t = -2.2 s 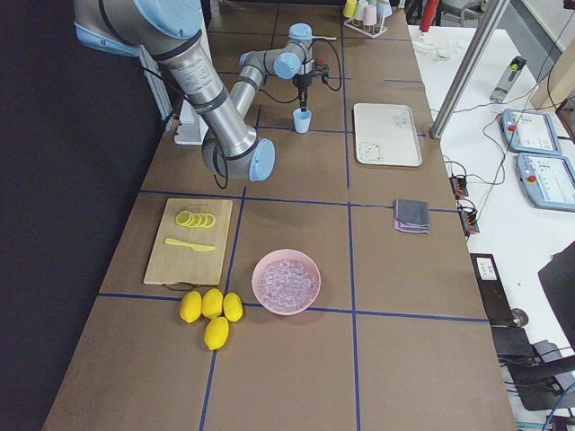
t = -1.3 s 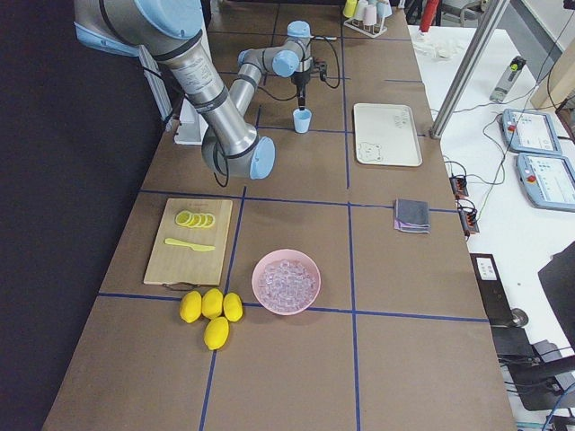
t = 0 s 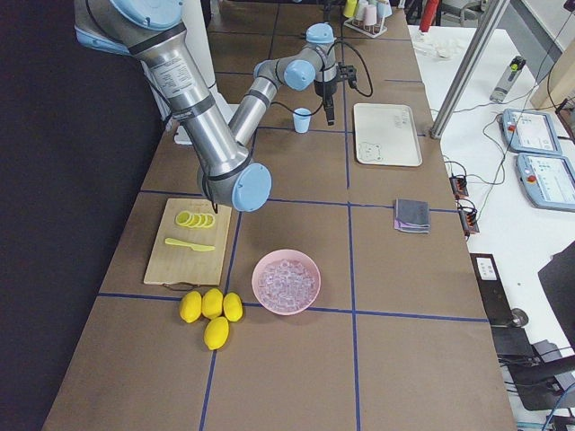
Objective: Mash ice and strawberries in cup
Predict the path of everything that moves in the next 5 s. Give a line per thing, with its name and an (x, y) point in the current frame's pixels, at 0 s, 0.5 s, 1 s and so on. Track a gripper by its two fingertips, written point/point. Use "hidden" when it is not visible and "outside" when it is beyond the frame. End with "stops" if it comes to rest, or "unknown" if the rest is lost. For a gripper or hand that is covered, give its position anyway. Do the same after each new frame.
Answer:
red strawberry: hidden hidden hidden (318, 62) (318, 62) (318, 62) (318, 61) (319, 60) (318, 64) (317, 69) (316, 75)
robot's left gripper: (326, 20)/(325, 27) (322, 38)/(322, 46) (318, 51)/(317, 60) (318, 55)/(317, 64) (318, 56)/(317, 65) (317, 56)/(316, 64) (317, 57)/(316, 64) (317, 59)/(317, 62) (321, 52)/(321, 55) (326, 52)/(327, 55) (314, 73)/(315, 76)
robot's right gripper: (328, 108)/(330, 124) (343, 139)/(350, 157) (342, 173)/(352, 194) (340, 179)/(349, 200) (340, 178)/(349, 200) (341, 178)/(350, 200) (342, 178)/(351, 200) (341, 178)/(350, 199) (340, 178)/(349, 200) (334, 196)/(343, 219) (321, 225)/(331, 252)

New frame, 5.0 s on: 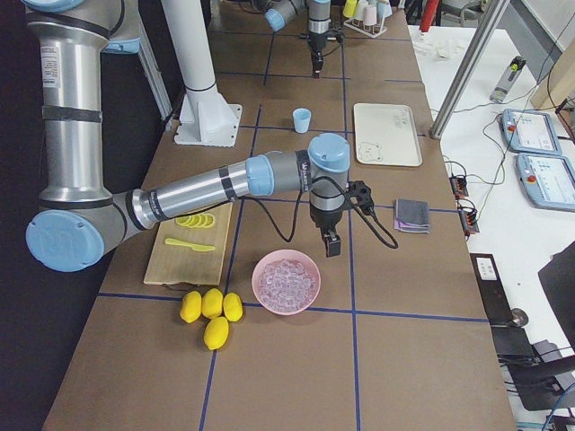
red strawberry: (316, 75) (309, 95) (304, 105) (301, 109) (299, 111) hidden hidden hidden hidden hidden hidden
robot's left gripper: (314, 74)/(315, 77) (307, 96)/(308, 100) (299, 105)/(300, 109) (295, 109)/(296, 113) (296, 108)/(297, 114) (299, 101)/(302, 112) (314, 80)/(315, 90) (330, 54)/(330, 65) (341, 28)/(339, 39) (342, 13)/(339, 22) (338, 13)/(335, 22)
robot's right gripper: (321, 226)/(331, 253) (312, 241)/(321, 269) (310, 240)/(319, 270) (310, 240)/(319, 270) (310, 241)/(319, 270) (310, 241)/(318, 270) (308, 257)/(317, 287) (311, 263)/(314, 295) (312, 261)/(314, 293) stops

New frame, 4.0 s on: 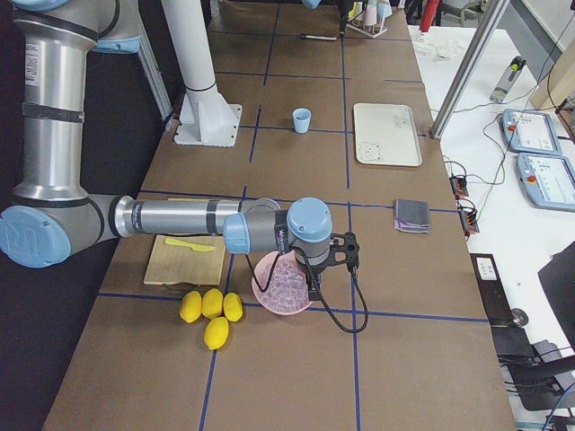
robot's left gripper: (342, 26)/(339, 37) (341, 12)/(339, 21) (337, 14)/(335, 22) (337, 17)/(337, 26) (333, 27)/(333, 35) (328, 31)/(327, 39) (325, 30)/(324, 38) (327, 31)/(325, 39) (327, 33)/(325, 40) stops

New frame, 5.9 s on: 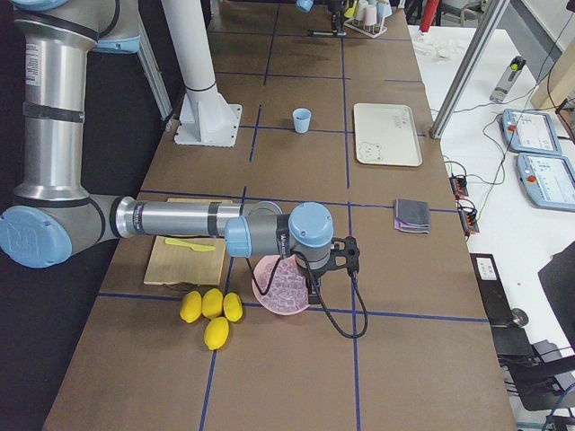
metal muddler with black tip: (327, 33) (333, 39) (338, 44) (344, 50) (332, 62) (321, 72) (321, 77) (320, 82) (319, 87) (317, 89) (314, 91)
robot's left gripper: (333, 33)/(333, 36) (348, 29)/(346, 31) (354, 37)/(351, 39) (354, 44)/(351, 45) (336, 70)/(332, 70) (328, 64)/(323, 63) (327, 70)/(322, 69) (327, 77)/(322, 76) (327, 80)/(322, 79) (324, 82)/(319, 81) (321, 85)/(316, 84)

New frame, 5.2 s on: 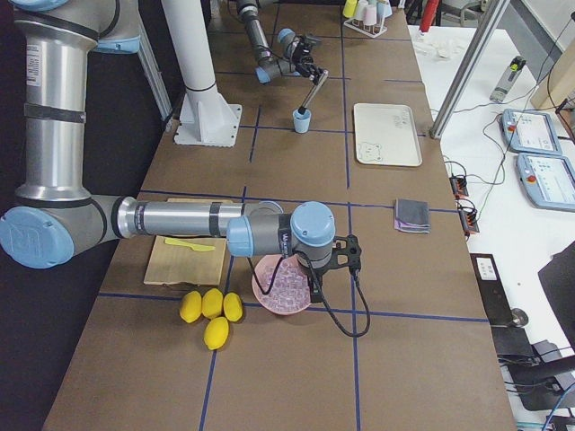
metal muddler with black tip: (314, 92) (314, 94) (314, 97) (314, 100) (313, 100) (318, 93) (327, 79) (336, 65) (341, 45) (343, 25) (334, 21)
robot's left gripper: (321, 85)/(316, 84) (322, 86)/(317, 85) (322, 88)/(317, 88) (322, 91)/(318, 90) (322, 92)/(318, 92) (323, 92)/(318, 91) (332, 82)/(327, 81) (344, 61)/(340, 60) (350, 44)/(347, 43) (355, 19)/(354, 19) (345, 12)/(345, 12)

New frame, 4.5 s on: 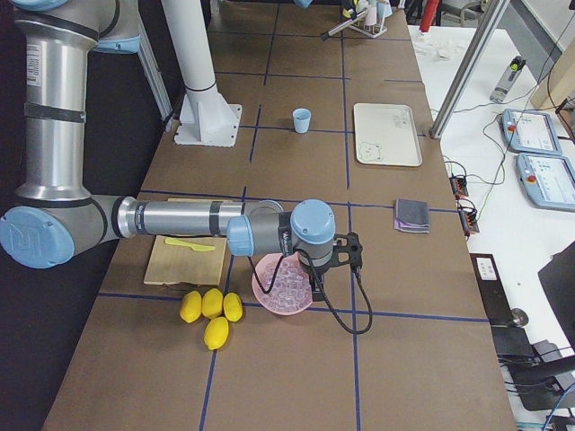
metal muddler with black tip: (344, 25) (335, 21) (325, 18) (316, 14) (314, 19) (314, 25) (314, 29) (315, 32) (315, 36) stops
robot's left gripper: (355, 21)/(354, 21) (347, 11)/(347, 12) (332, 16)/(332, 17) (323, 14)/(323, 16) (320, 20)/(320, 22) (320, 26)/(320, 28) (322, 31)/(321, 33) (321, 32)/(321, 35) (322, 35)/(322, 37) (322, 34)/(321, 38) (323, 29)/(322, 37)

